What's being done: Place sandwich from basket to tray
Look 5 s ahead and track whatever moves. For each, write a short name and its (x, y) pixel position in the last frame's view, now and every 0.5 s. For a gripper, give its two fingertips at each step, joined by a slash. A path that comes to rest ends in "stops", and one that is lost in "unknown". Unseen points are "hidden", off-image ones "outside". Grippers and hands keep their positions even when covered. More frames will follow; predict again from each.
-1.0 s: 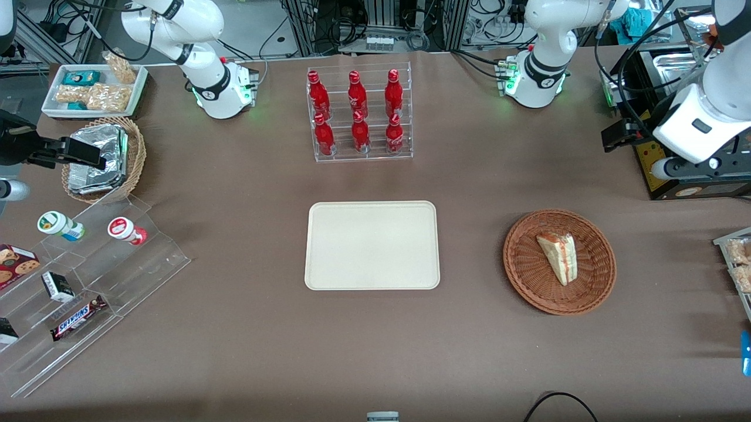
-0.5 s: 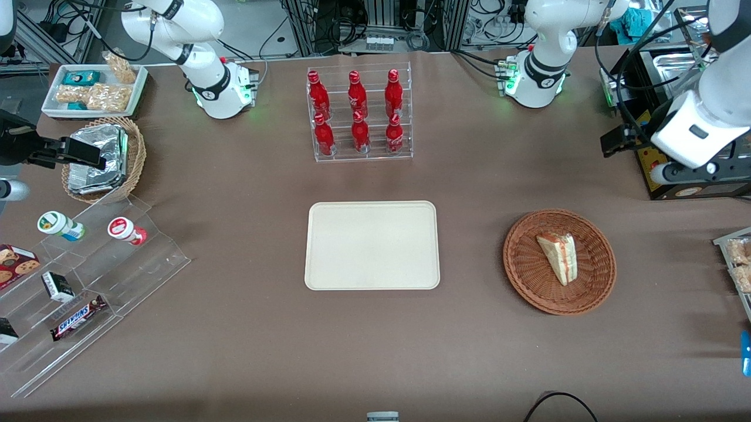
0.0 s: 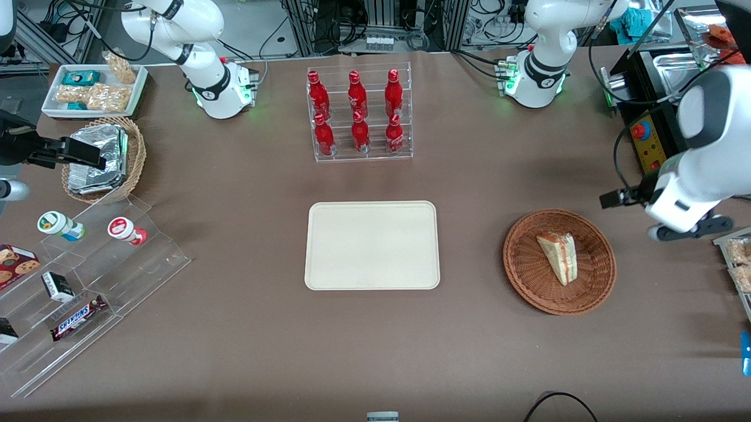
triangular sandwich: (559, 257) (559, 257) (559, 257) (559, 257) (559, 257) (552, 256) (493, 247) (426, 242) (377, 237) (376, 234) hidden
gripper: (604, 204)/(644, 197) (586, 239)/(616, 227) (566, 257)/(593, 242) (552, 257)/(579, 243) (550, 255)/(567, 245) (558, 251)/(564, 248) (485, 232)/(490, 231) (399, 222)/(404, 222) (375, 226)/(383, 226) (366, 230)/(395, 230) (400, 235)/(435, 232)

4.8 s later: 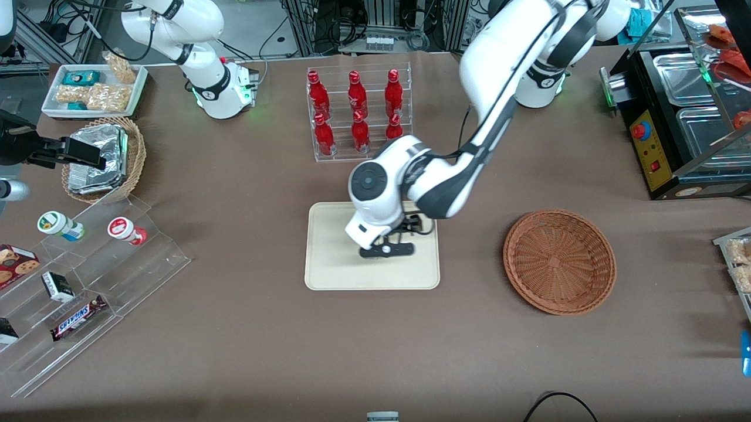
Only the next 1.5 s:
gripper: (378, 235)/(410, 232) (454, 222)/(493, 221) (561, 190)/(608, 188) (597, 159)/(645, 152)

